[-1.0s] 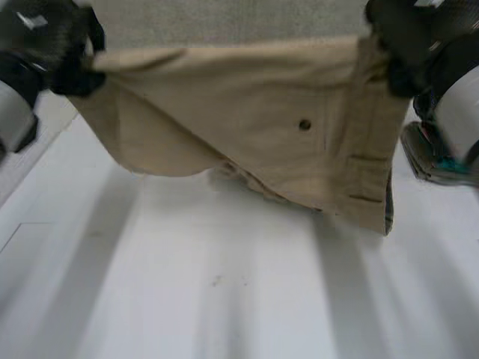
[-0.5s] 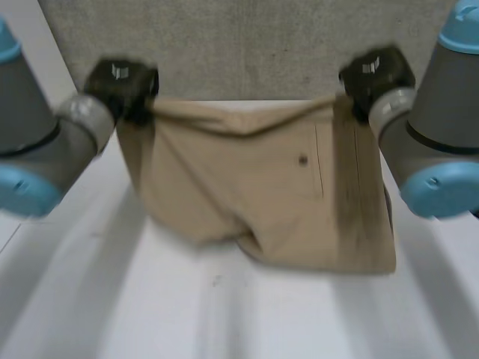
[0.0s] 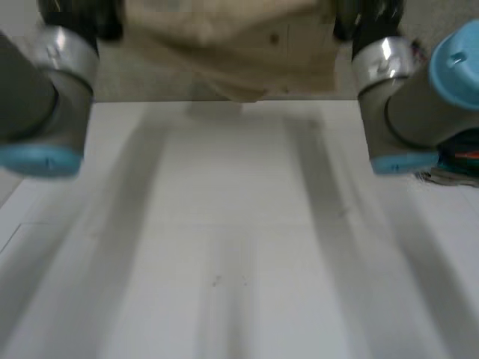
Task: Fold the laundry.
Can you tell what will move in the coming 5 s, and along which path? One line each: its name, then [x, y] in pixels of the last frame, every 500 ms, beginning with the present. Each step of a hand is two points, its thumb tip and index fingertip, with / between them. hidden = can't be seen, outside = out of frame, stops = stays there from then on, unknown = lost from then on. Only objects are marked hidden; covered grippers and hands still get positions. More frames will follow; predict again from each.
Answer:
khaki shorts: [232, 41] [230, 171] [224, 243] [223, 254] [225, 253] [227, 250] [233, 243] [246, 229] [259, 221] [273, 222] [288, 224]
left black-gloved robot hand: [117, 34]/[121, 12] [126, 219]/[139, 192] [119, 273]/[154, 207] [148, 227]/[167, 194] [148, 257]/[167, 217] [138, 310]/[163, 249] [141, 309]/[165, 246] [163, 226]/[177, 188] [176, 178]/[187, 147] [175, 182]/[191, 131] [174, 185]/[196, 114]
right black-gloved robot hand: [340, 34]/[338, 11] [331, 190]/[314, 166] [341, 266]/[325, 246] [341, 268]/[326, 250] [339, 259]/[325, 240] [338, 251]/[325, 230] [338, 239]/[326, 216] [343, 219]/[330, 196] [354, 204]/[341, 181] [376, 199]/[364, 175] [397, 194]/[387, 168]

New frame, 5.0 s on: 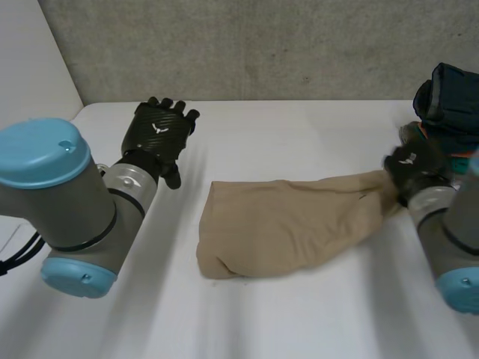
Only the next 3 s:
khaki shorts: [288, 224] [265, 226] [252, 229] [269, 204] [307, 138] [344, 71] [367, 31]
left black-gloved robot hand: [174, 185]/[196, 114] [205, 182]/[223, 107] [223, 210]/[233, 139] [226, 238]/[234, 173] [234, 197]/[260, 122] [243, 157]/[286, 72] [248, 133]/[302, 42]
right black-gloved robot hand: [397, 194]/[387, 168] [334, 202]/[319, 148] [299, 223]/[278, 157] [317, 217]/[294, 166] [350, 146]/[332, 105] [383, 74]/[370, 44] [403, 31]/[393, 7]

